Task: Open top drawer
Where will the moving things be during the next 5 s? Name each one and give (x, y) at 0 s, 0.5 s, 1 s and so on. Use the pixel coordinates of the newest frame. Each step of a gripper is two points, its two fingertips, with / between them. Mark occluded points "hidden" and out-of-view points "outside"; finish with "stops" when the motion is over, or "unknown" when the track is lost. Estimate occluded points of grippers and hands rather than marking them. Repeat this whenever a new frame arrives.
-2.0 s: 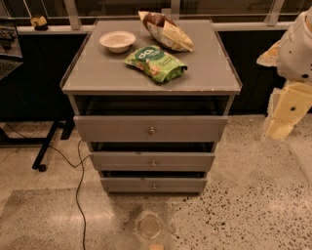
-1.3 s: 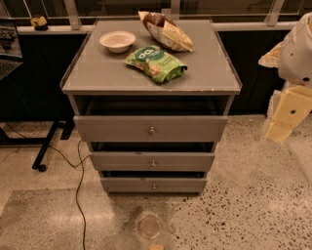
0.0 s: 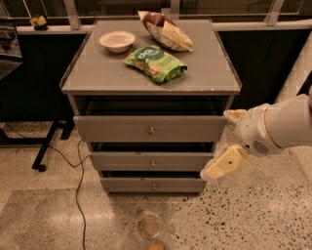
robot gripper with yellow fingers: (224, 113)/(202, 176) (214, 118)/(195, 167) (205, 128)/(194, 154) (199, 137)/(196, 143) (195, 138)/(194, 142) (187, 143)/(185, 147) (184, 142)/(182, 146) (185, 130)/(184, 133) (184, 128)/(183, 131) (182, 125)/(180, 128) (178, 119)/(176, 122)

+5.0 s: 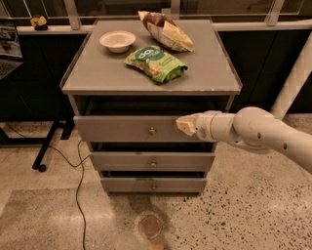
robot gripper with yellow fingers: (178, 119)/(176, 122) (176, 111)/(174, 114) (175, 106)/(173, 109) (175, 104)/(173, 107) (175, 104)/(174, 107) (176, 104)/(175, 107) (177, 104)/(176, 107) (178, 106)/(177, 109) (181, 108)/(179, 111) (180, 109)/(179, 112) (179, 111)/(178, 114)

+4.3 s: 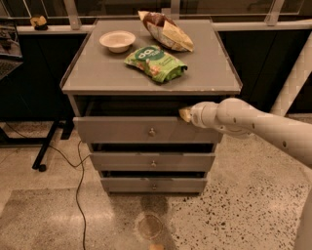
gray drawer with metal knob: (151, 121) (151, 123) (151, 125) (151, 127) (151, 127) (150, 128) (150, 129) (150, 130) (150, 131) stops
robot gripper with yellow fingers: (181, 109)/(179, 112) (180, 111)/(178, 114) (179, 113)/(177, 115) (178, 114)/(177, 117) (177, 115)/(176, 118) (180, 118)/(178, 121) (182, 120)/(181, 123) (185, 123)/(184, 126) (186, 125)/(185, 129) (184, 125)/(183, 129) (182, 125)/(181, 129)

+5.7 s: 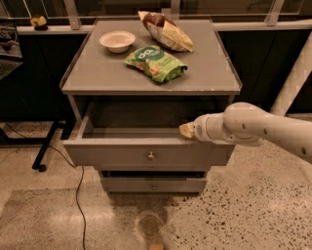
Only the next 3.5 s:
gray drawer with metal knob: (150, 134) (150, 134) (150, 136) (150, 139) (149, 142) stops
robot gripper with yellow fingers: (181, 125)/(180, 129) (180, 129)/(178, 132) (180, 132)/(178, 136) (183, 139)/(182, 142) (187, 143)/(186, 146) (187, 139)/(186, 143) (185, 129)/(184, 133) (187, 125)/(177, 130)

